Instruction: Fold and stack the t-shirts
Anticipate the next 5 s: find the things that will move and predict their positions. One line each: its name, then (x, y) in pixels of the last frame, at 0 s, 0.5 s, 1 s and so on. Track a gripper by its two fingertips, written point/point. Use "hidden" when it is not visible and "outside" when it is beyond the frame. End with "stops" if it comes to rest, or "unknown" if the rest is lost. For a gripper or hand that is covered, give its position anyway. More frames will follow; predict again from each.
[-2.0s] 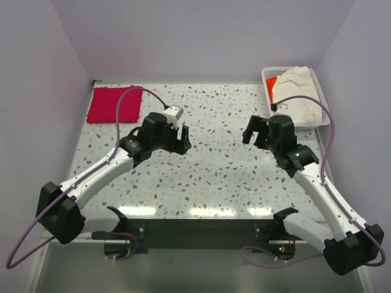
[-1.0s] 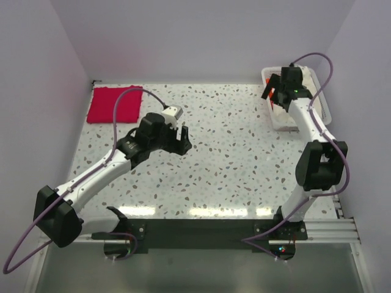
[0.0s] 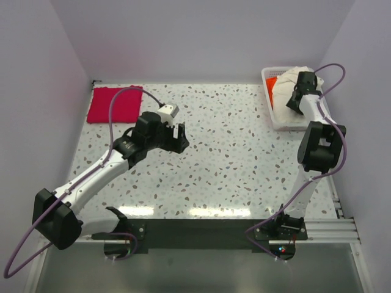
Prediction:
cream t-shirt: (297, 96) (298, 94) (301, 89) (253, 84) (212, 103) (213, 128) (221, 134) (224, 134) (224, 134) (220, 135) (214, 135)
robot's left gripper: (173, 138)/(188, 143) (173, 138)/(188, 143) (172, 138)/(188, 143) (171, 137)/(186, 142) (168, 135)/(183, 139) (167, 136)/(183, 139) (167, 152)/(180, 152) (168, 153)/(178, 151) (174, 146)/(179, 145) (178, 142)/(178, 142) (176, 138)/(176, 138)
robot's right gripper: (293, 108)/(299, 111) (299, 105)/(299, 105) (309, 76)/(309, 76) (255, 59)/(256, 59) (208, 65)/(208, 65) (226, 99)/(226, 99) (249, 128)/(259, 132) (237, 135)/(248, 137) (235, 140)/(247, 141) (237, 144)/(251, 145) (227, 149)/(242, 148)

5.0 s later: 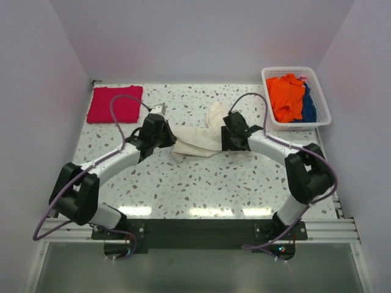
cream t-shirt: (213, 136) (203, 135) (206, 138) (202, 146) (202, 146) (202, 146) (202, 146) (202, 146) (202, 146) (199, 146) (197, 146)
robot's left gripper: (175, 138)/(175, 138) (157, 128)/(157, 128) (145, 121)/(145, 120) (148, 128)/(158, 127) (150, 157)/(156, 155) (150, 158)/(159, 155) (150, 158)/(156, 155) (155, 155)/(155, 155) (154, 145)/(154, 145) (152, 132)/(152, 132) (148, 134)/(148, 134)
robot's right gripper: (227, 147)/(239, 147) (243, 133)/(243, 133) (262, 117)/(263, 117) (251, 118)/(262, 120) (246, 137)/(255, 139) (243, 137)/(252, 138) (242, 137)/(251, 138) (237, 141)/(246, 141) (242, 142)/(243, 142) (245, 122)/(247, 122) (237, 143)/(244, 143)

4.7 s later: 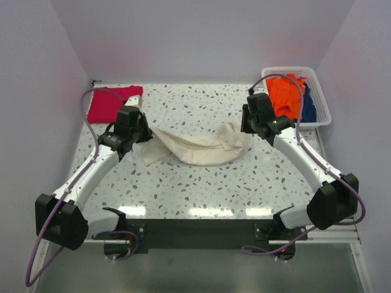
cream t-shirt: (198, 145) (197, 146) (196, 145) (201, 136) (209, 129) (210, 138) (210, 149) stops
robot's left gripper: (151, 132)/(151, 132) (148, 134)/(148, 134) (148, 134)/(148, 134) (143, 123)/(143, 123) (140, 122)/(140, 122) (147, 176)/(153, 173) (145, 166)/(153, 162) (145, 157)/(151, 154) (150, 167)/(159, 163) (154, 170)/(161, 166) (159, 169)/(163, 167)
robot's right gripper: (243, 126)/(248, 126) (236, 145)/(243, 145) (238, 144)/(238, 144) (251, 105)/(251, 105) (267, 96)/(267, 96) (269, 133)/(269, 133) (268, 143)/(268, 143) (273, 138)/(273, 138) (273, 135)/(273, 135) (271, 134)/(271, 134) (270, 134)/(270, 134)

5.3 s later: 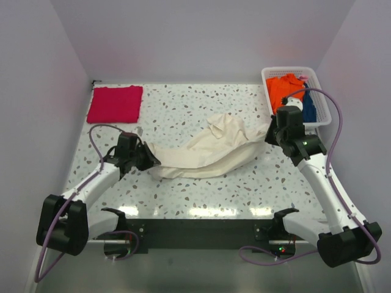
cream t-shirt: (213, 150) (204, 143) (195, 130) (188, 81) (190, 70) (193, 107) (194, 129) stops
robot's left gripper: (160, 163)/(160, 163) (147, 135)/(147, 135) (138, 95)/(139, 95) (122, 11)/(122, 11) (113, 58)/(113, 58) (124, 143)/(124, 142) (126, 153)/(126, 153) (131, 150)/(131, 150) (135, 152)/(135, 151) stops
robot's right gripper: (269, 134)/(269, 134) (273, 134)/(273, 134) (262, 103)/(262, 103) (247, 27)/(247, 27) (254, 71)/(254, 71) (247, 166)/(247, 166) (234, 169)/(246, 173) (243, 142)/(251, 145) (245, 140)/(254, 142) (249, 143)/(249, 144) (258, 164)/(258, 164)

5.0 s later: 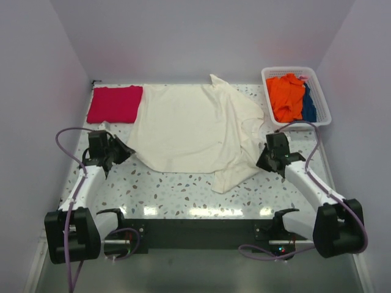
cream t-shirt: (197, 131) (199, 134) (195, 136) (195, 136) (195, 136) (195, 136) (195, 136) (199, 138) (197, 142) (198, 137) (199, 132)
robot's left gripper: (134, 152)/(134, 151) (122, 156)/(122, 156) (113, 156)/(113, 156) (117, 160)/(117, 160) (118, 160)/(118, 160) (118, 160)/(118, 160) (119, 160)/(119, 160) (117, 162)/(117, 161) (119, 161)/(119, 161) (125, 142)/(125, 142) (126, 136)/(126, 136)
robot's right gripper: (258, 164)/(258, 164) (262, 173)/(264, 174) (246, 170)/(253, 172) (220, 181)/(230, 179) (217, 176)/(224, 174) (227, 180)/(227, 180) (249, 183)/(249, 183) (264, 184)/(264, 184) (254, 180)/(254, 180) (242, 140)/(242, 140) (249, 129)/(249, 129)

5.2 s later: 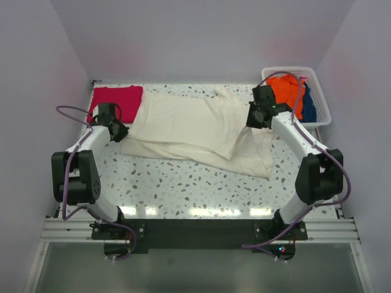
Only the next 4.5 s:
cream t-shirt: (199, 129) (200, 128) (200, 128) (200, 128) (200, 128) (200, 128) (200, 128) (200, 128) (198, 133) (196, 142)
robot's left gripper: (126, 135)/(126, 135) (128, 131)/(128, 131) (130, 130)/(131, 129) (127, 131)/(133, 125) (120, 146)/(127, 138) (124, 157)/(130, 150) (127, 150)/(127, 150) (126, 150)/(126, 150) (122, 153)/(122, 153) (117, 162)/(117, 162)
robot's right gripper: (250, 125)/(250, 125) (257, 127)/(257, 127) (254, 116)/(254, 116) (253, 115)/(253, 115) (250, 117)/(260, 119) (256, 146)/(267, 150) (254, 162)/(268, 168) (259, 165)/(268, 170) (271, 156)/(271, 156) (272, 166)/(275, 167)

